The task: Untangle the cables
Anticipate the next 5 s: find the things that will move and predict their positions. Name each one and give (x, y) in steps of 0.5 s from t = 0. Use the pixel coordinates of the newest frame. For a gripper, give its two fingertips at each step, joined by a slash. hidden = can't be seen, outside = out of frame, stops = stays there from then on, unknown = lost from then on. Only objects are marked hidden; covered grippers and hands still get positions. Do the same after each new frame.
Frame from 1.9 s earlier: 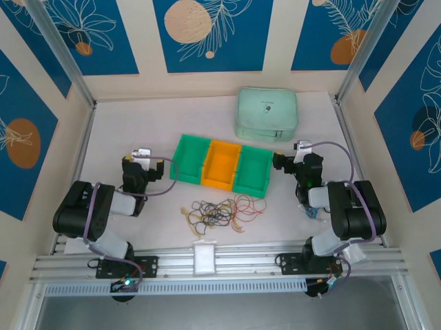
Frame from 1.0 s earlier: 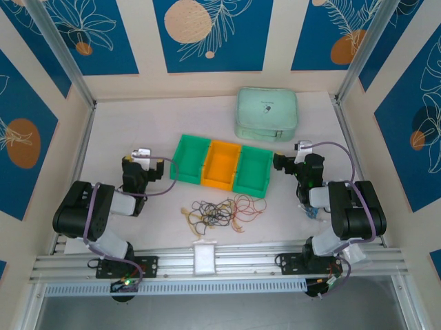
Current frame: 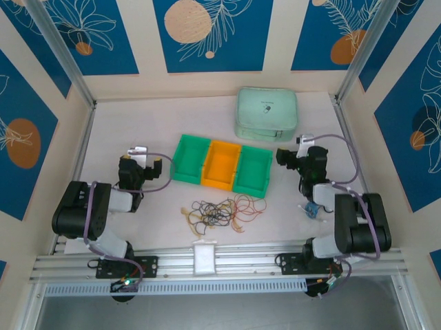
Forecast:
orange cable: (241, 207) (241, 207) (241, 207) (241, 207) (241, 207) (242, 205) (240, 177) (242, 155) (250, 145) (258, 161) (254, 172)
robot's left gripper: (132, 157)/(155, 159) (129, 157)/(150, 157) (153, 139)/(169, 142) (185, 182)/(199, 187) (187, 178)/(202, 183) (186, 177)/(201, 182) (187, 175)/(202, 179) (186, 173)/(201, 178) (183, 173)/(199, 178) (184, 174)/(199, 179) (187, 176)/(201, 182)
robot's right gripper: (282, 149)/(300, 149) (250, 160)/(264, 157) (250, 192)/(261, 190) (249, 213)/(260, 210) (246, 210)/(255, 207) (249, 199)/(249, 199) (253, 168)/(253, 168) (251, 148)/(252, 148) (263, 145)/(264, 145) (262, 157)/(264, 156) (257, 166)/(262, 165)

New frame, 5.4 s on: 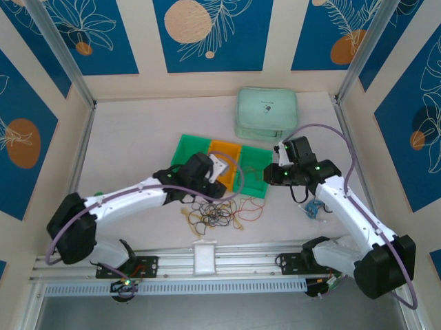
orange cable: (251, 209) (251, 209) (251, 209) (252, 200) (249, 181) (246, 171) (252, 171) (254, 176) (251, 179) (249, 179) (247, 180)
robot's left gripper: (219, 186)/(224, 190) (240, 202)/(246, 208) (243, 207)/(243, 207) (249, 191)/(249, 191) (248, 168)/(248, 168) (243, 151)/(244, 151) (248, 141)/(248, 141) (252, 146)/(252, 146) (251, 161)/(251, 161) (246, 160)/(246, 160) (242, 161)/(242, 161)
robot's right gripper: (266, 176)/(271, 176) (268, 175)/(273, 175) (271, 174)/(276, 175) (271, 177)/(276, 178) (271, 175)/(276, 176) (282, 169)/(287, 170) (272, 181)/(277, 182) (267, 194)/(272, 196) (264, 190)/(269, 194) stops

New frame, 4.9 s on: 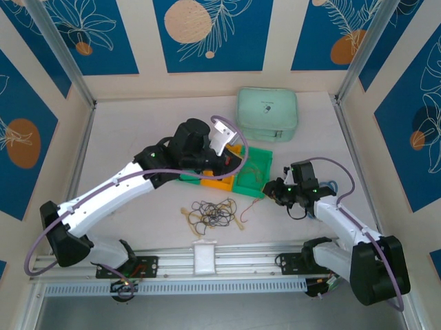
orange cable: (248, 180) (245, 178) (241, 176) (235, 172) (229, 168) (226, 168) (228, 168) (230, 171) (229, 174) stops
robot's left gripper: (242, 161)/(242, 161) (238, 166)/(238, 166) (215, 157)/(215, 157) (179, 151)/(179, 152) (158, 157)/(158, 157) (154, 160)/(154, 160) (156, 150)/(156, 150) (184, 154)/(193, 156) (223, 161)/(227, 165) (240, 166)/(244, 170) (244, 166)/(246, 169)
robot's right gripper: (264, 191)/(268, 194) (268, 196)/(268, 196) (279, 196)/(279, 196) (289, 179)/(289, 179) (296, 177)/(296, 177) (303, 179)/(303, 179) (304, 175)/(304, 175) (273, 169)/(273, 169) (259, 168)/(260, 168) (252, 167)/(252, 167) (250, 167)/(250, 167)

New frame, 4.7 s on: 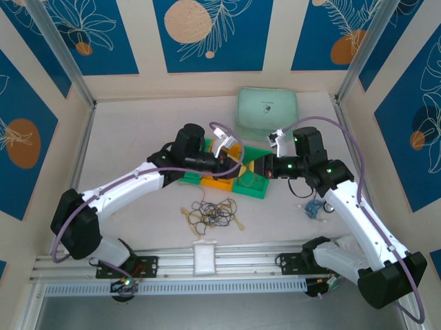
orange cable: (228, 177) (227, 177) (227, 176) (228, 172) (229, 168) (233, 155) (243, 144) (256, 138) (258, 147) (256, 167) (253, 172)
robot's left gripper: (242, 166)/(245, 170) (244, 168)/(246, 170) (242, 169)/(242, 169) (234, 162)/(234, 162) (213, 155)/(219, 159) (179, 153)/(186, 156) (169, 160)/(178, 162) (171, 165)/(182, 168) (174, 165)/(186, 169) (175, 165)/(187, 169) (177, 167)/(187, 171)
robot's right gripper: (251, 166)/(251, 167) (249, 166)/(249, 167) (253, 167)/(253, 167) (263, 167)/(263, 167) (268, 159)/(268, 159) (264, 124)/(264, 124) (277, 88)/(277, 88) (285, 84)/(285, 84) (271, 119)/(272, 119) (269, 146)/(269, 146) (258, 151)/(258, 151)

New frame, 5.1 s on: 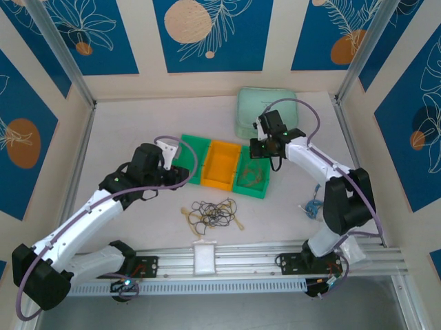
black cable: (216, 211) (216, 211) (216, 211) (216, 211) (216, 211) (216, 211) (216, 211) (215, 211) (215, 211) (214, 211) (213, 199)
robot's left gripper: (176, 169)/(186, 172) (176, 173)/(187, 177) (177, 176)/(188, 179) (186, 191)/(191, 192) (179, 208)/(186, 208) (176, 197)/(185, 197) (170, 191)/(180, 190) (165, 190)/(176, 189) stops
robot's right gripper: (255, 151)/(256, 151) (255, 158)/(255, 158) (257, 147)/(261, 147) (246, 185)/(249, 184) (238, 199)/(240, 199) (212, 208)/(216, 206) (204, 216)/(211, 215) (202, 215)/(208, 214) (202, 213)/(206, 213) (202, 206)/(202, 205) (192, 193)/(192, 193)

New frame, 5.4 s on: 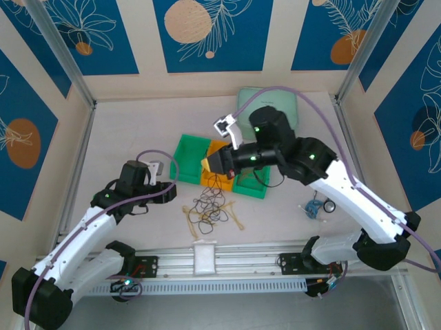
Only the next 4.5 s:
black cable: (212, 188) (206, 176) (211, 169) (213, 164) (217, 157) (229, 156) (237, 152) (253, 147) (276, 142) (286, 133)
robot's left gripper: (165, 189)/(175, 189) (174, 182)/(183, 183) (187, 180)/(193, 181) (198, 180)/(203, 183) (196, 191)/(203, 193) (206, 190)/(212, 193) (214, 194)/(220, 196) (213, 197)/(218, 199) (216, 195)/(222, 197) (218, 195)/(223, 196)
robot's right gripper: (203, 163)/(203, 163) (207, 154)/(207, 154) (211, 141)/(211, 141) (211, 135)/(211, 135) (222, 118)/(222, 118) (235, 119)/(235, 119) (246, 115)/(246, 115) (270, 103)/(270, 103) (320, 93)/(320, 93) (330, 94)/(330, 94)

